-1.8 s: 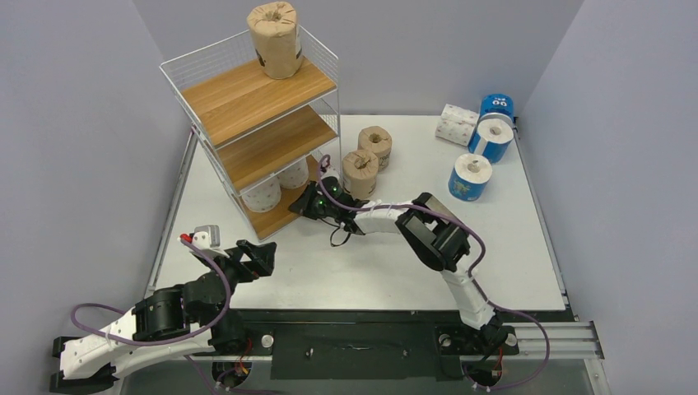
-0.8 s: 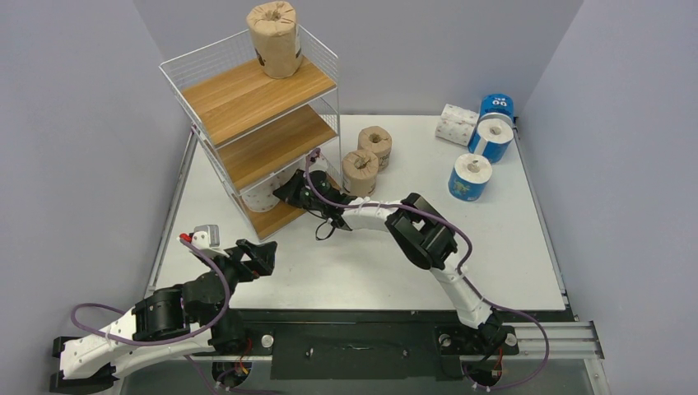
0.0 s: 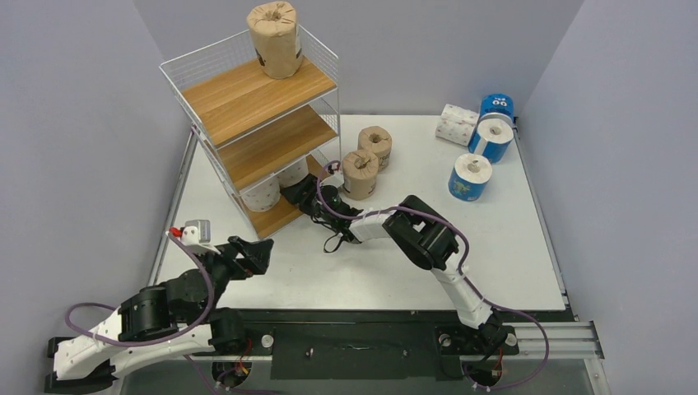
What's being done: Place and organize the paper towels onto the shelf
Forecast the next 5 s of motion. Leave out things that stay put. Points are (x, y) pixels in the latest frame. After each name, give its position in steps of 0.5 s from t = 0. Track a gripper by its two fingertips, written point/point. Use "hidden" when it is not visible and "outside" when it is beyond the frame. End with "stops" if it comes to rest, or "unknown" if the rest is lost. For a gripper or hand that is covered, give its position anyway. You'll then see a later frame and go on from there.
robot's left gripper: (244, 242)/(272, 240) (205, 228)/(238, 220) (198, 202)/(237, 196) (203, 203)/(243, 198) (211, 204)/(250, 199) (213, 207)/(252, 202) (211, 208)/(250, 203) (215, 209)/(254, 204) (216, 208)/(254, 205) (219, 208)/(257, 205) (221, 209)/(260, 206)
robot's right gripper: (280, 191)/(289, 197) (280, 192)/(292, 197) (277, 183)/(284, 187) (272, 178)/(278, 181) (265, 186)/(271, 189) (286, 195)/(293, 199) (307, 161)/(313, 166) (303, 151)/(309, 157) (297, 152)/(302, 158) (295, 156)/(299, 162) (285, 167)/(290, 172)

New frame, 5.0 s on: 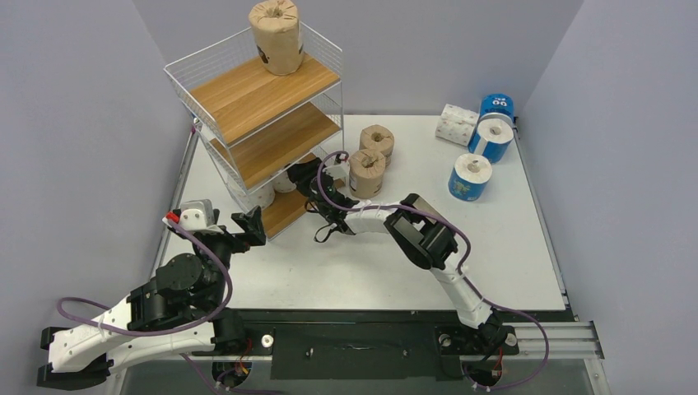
robot's left gripper: (222, 209)/(260, 206) (222, 210)/(261, 207) (224, 212)/(261, 208) (224, 212)/(262, 209) (226, 212)/(264, 210) (227, 213)/(264, 210) (227, 215)/(264, 212) (235, 219)/(272, 219) (261, 220)/(297, 226) (297, 229)/(330, 239) (302, 248)/(331, 257)
robot's right gripper: (285, 167)/(290, 172) (287, 173)/(296, 183) (290, 170)/(302, 183) (306, 163)/(311, 168) (299, 157)/(303, 161) (297, 163)/(303, 169) (298, 162)/(311, 174) (314, 184)/(330, 193) (352, 194)/(377, 199) (393, 183)/(420, 196) (378, 160)/(403, 173)

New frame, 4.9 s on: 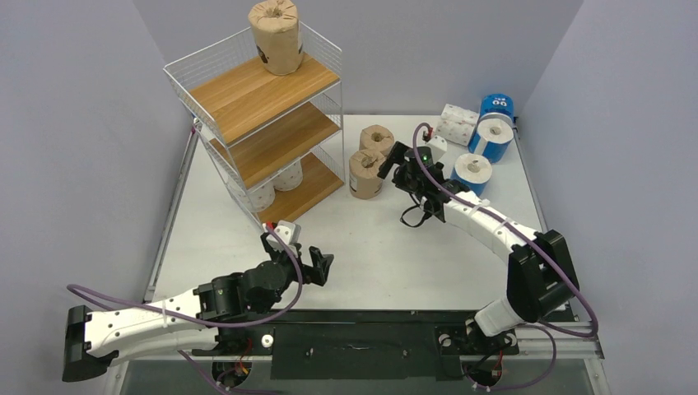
brown paper-wrapped roll: (366, 172) (366, 173) (365, 173) (365, 173) (371, 171) (390, 162) (396, 146) (364, 127) (323, 106) (300, 93) (292, 87)
robot's left gripper: (302, 246)/(332, 255) (303, 252)/(332, 260) (303, 254)/(332, 261) (303, 254)/(331, 261) (301, 253)/(329, 260) (299, 237)/(329, 246) (293, 197)/(327, 210) (274, 158)/(316, 181) (283, 137)/(326, 160) (275, 115)/(318, 132) (269, 108)/(312, 121)
robot's right gripper: (381, 166)/(406, 179) (371, 162)/(393, 173) (369, 161)/(388, 171) (373, 165)/(381, 170) (375, 166)/(380, 169) (398, 158)/(403, 160) (415, 140)/(421, 142) (369, 116)/(375, 118) (334, 94)/(339, 97) (319, 85)/(324, 88) (307, 81)/(312, 84)

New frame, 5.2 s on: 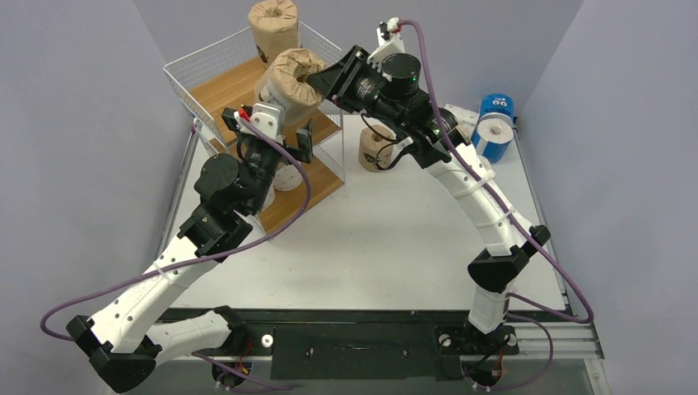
brown paper-wrapped roll: (290, 86) (284, 85) (274, 81) (267, 78) (267, 79) (265, 79) (255, 79) (250, 79) stops
robot's left gripper: (267, 106)/(310, 118) (256, 104)/(300, 111) (244, 104)/(288, 106) (236, 102)/(280, 102) (230, 102)/(274, 101) (226, 103)/(270, 101) (220, 104)/(265, 102) (211, 108)/(256, 105) (206, 120)/(249, 119) (213, 141)/(251, 143) (187, 156)/(224, 155)
robot's right gripper: (307, 80)/(311, 83) (295, 75)/(305, 82) (288, 73)/(302, 83) (295, 93)/(310, 103) (309, 89)/(323, 95) (310, 83)/(319, 85) (285, 97)/(293, 98) (272, 100)/(280, 101) (285, 90)/(307, 92) (303, 101)/(329, 103) (287, 89)/(316, 87)

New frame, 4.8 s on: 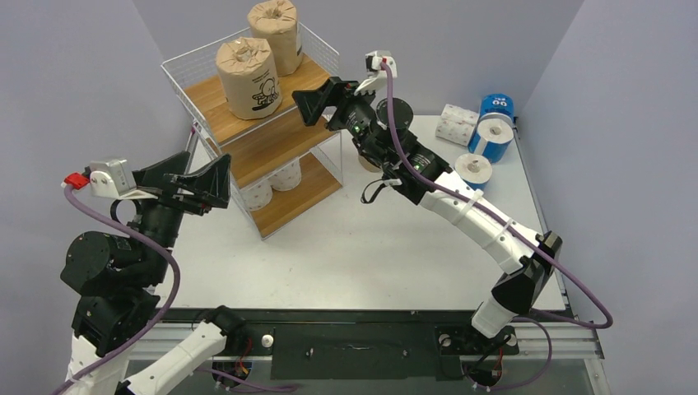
brown paper-wrapped roll: (249, 79) (249, 79) (248, 78) (248, 78) (244, 74) (240, 69) (239, 66) stops
robot's left gripper: (192, 150)/(230, 151) (169, 171)/(206, 166) (162, 186)/(200, 180) (163, 196)/(201, 189) (168, 199)/(205, 193) (172, 204)/(208, 197) (174, 205)/(210, 198) (175, 205)/(211, 198) (178, 205)/(214, 199) (184, 205)/(219, 200) (189, 206)/(224, 200)
robot's right gripper: (293, 92)/(321, 91) (273, 106)/(303, 100) (266, 108)/(295, 99) (266, 107)/(295, 96) (258, 88)/(288, 76) (255, 97)/(279, 88) (252, 89)/(272, 82) (262, 91)/(279, 85) (260, 79)/(260, 79) (251, 91)/(251, 91) (251, 82)/(251, 82)

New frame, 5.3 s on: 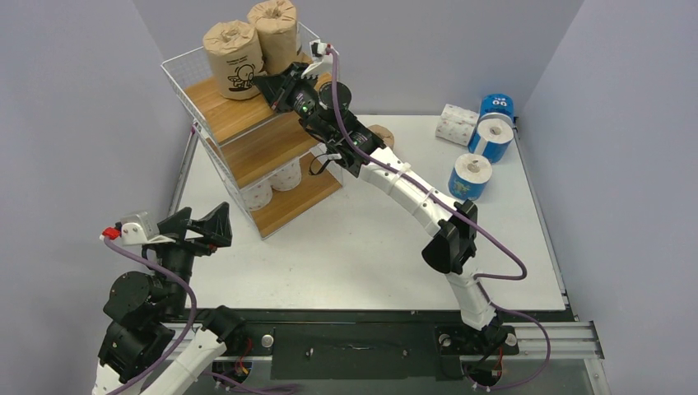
robot's left gripper: (193, 206)/(227, 201) (194, 207)/(228, 201) (203, 204)/(236, 198) (249, 196)/(279, 192) (324, 197)/(358, 200) (365, 166)/(399, 161) (377, 152)/(408, 143) (382, 155)/(404, 140) (373, 154)/(390, 134) (375, 148)/(389, 129) (376, 159)/(386, 142)
robot's right gripper: (252, 78)/(252, 78) (250, 75)/(252, 76) (273, 98)/(288, 97) (374, 145)/(400, 147) (428, 188)/(454, 201) (443, 198)/(470, 216) (440, 211)/(467, 228) (437, 220)/(464, 236) (437, 223)/(464, 239) (436, 228)/(462, 243) (434, 229)/(461, 244)

